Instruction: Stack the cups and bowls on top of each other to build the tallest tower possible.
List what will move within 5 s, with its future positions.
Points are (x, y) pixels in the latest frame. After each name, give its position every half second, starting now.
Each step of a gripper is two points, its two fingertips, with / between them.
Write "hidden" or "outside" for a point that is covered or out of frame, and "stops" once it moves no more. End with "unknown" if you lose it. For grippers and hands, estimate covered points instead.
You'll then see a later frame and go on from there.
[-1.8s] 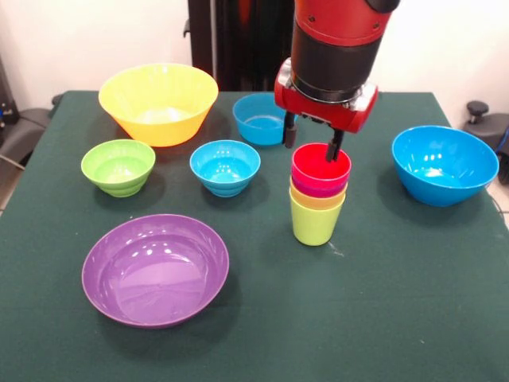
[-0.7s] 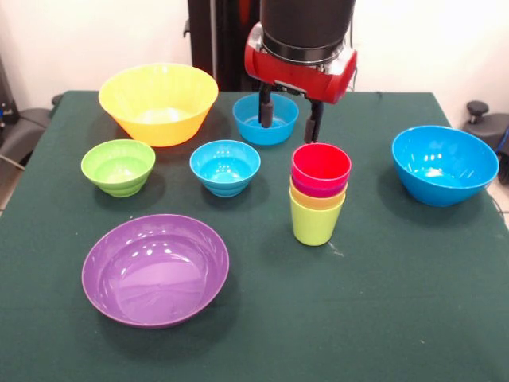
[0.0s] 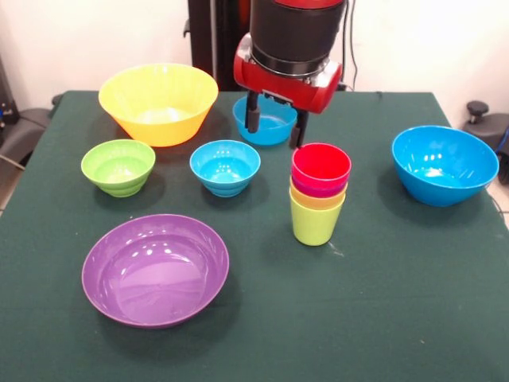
gripper: (291, 148)/(259, 136) (279, 167)/(248, 155) (272, 197)/(242, 186) (273, 219)/(244, 208) (262, 224)/(233, 213) (272, 200)/(241, 190) (272, 154)/(239, 142) (266, 127)/(232, 115) (260, 104)/(228, 92) (262, 107)/(232, 97) (264, 109)/(234, 98)

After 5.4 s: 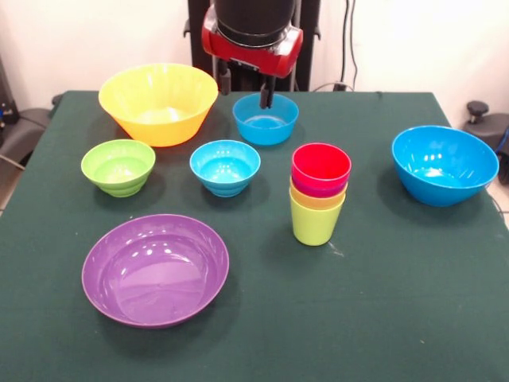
gripper: (263, 109)/(233, 98) (250, 115)/(221, 105) (237, 146)/(208, 136) (253, 169)/(225, 160) (270, 165)/(242, 157) (266, 162)/(239, 154) (260, 173)/(233, 165) (254, 183)/(229, 174) (252, 184)/(228, 176) (254, 187)/(230, 178) (254, 192)/(231, 184)

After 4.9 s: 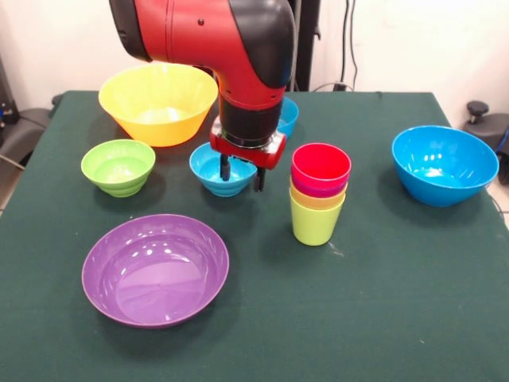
small light blue bowl: (224, 167) (211, 166) (206, 166) (196, 166) (193, 161) (186, 148) (176, 134) (164, 126) (151, 128) (134, 129) (118, 126)
gripper: (255, 192)/(231, 184) (235, 186)/(233, 185) (232, 185)/(230, 184) (225, 180)/(225, 180) (222, 175)/(222, 175) (217, 165)/(217, 165) (206, 149)/(206, 149) (195, 143)/(195, 143) (183, 146)/(183, 146) (166, 146)/(166, 146) (150, 144)/(150, 144)

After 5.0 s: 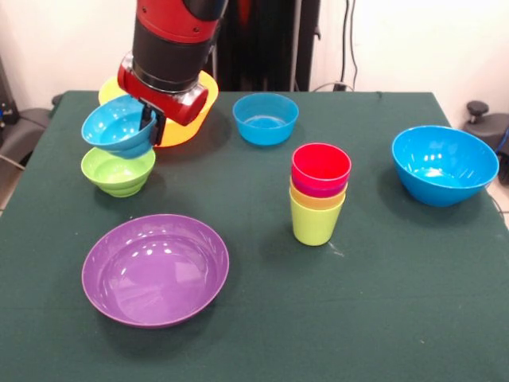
small light blue bowl: (119, 127) (112, 126) (107, 127) (104, 137) (103, 145) (98, 147) (102, 150) (115, 160) stops
gripper: (152, 144)/(152, 144) (145, 143)/(145, 143) (139, 144)/(139, 144) (136, 154)/(136, 154) (134, 161)/(134, 161) (128, 164)/(128, 164) (129, 165)/(129, 165) (141, 172)/(118, 158) (141, 172)/(119, 158) (140, 168)/(117, 154) (143, 159)/(120, 145)

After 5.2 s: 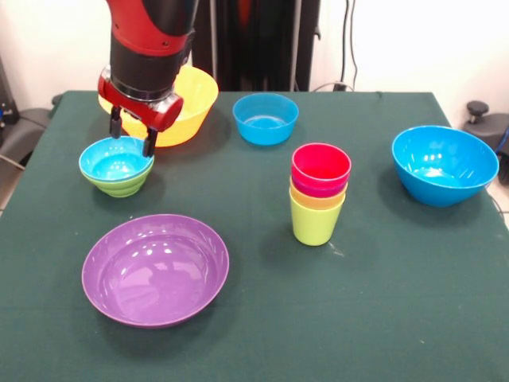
gripper: (145, 157)/(122, 143) (158, 152)/(134, 138) (172, 151)/(148, 138) (180, 146)/(156, 133) (191, 140)/(166, 127) (185, 143)/(161, 130) (181, 145)/(158, 132) (181, 147)/(158, 134) (184, 152)/(162, 139) (185, 153)/(163, 140) (188, 151)/(166, 139)

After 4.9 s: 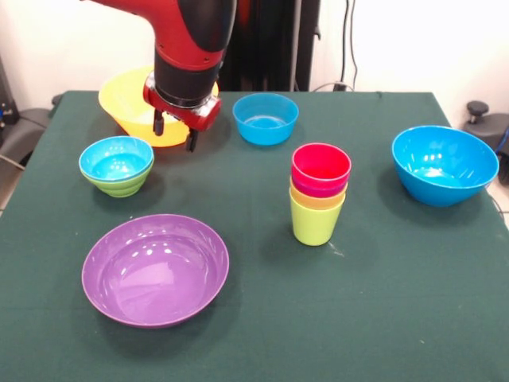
gripper: (187, 152)/(165, 139) (192, 150)/(169, 138) (197, 151)/(174, 139) (198, 150)/(174, 138) (197, 142)/(174, 130) (201, 114)/(178, 102) (202, 105)/(179, 92) (204, 113)/(182, 100) (205, 132)/(183, 120) (207, 135)/(185, 124) (206, 137)/(185, 125)

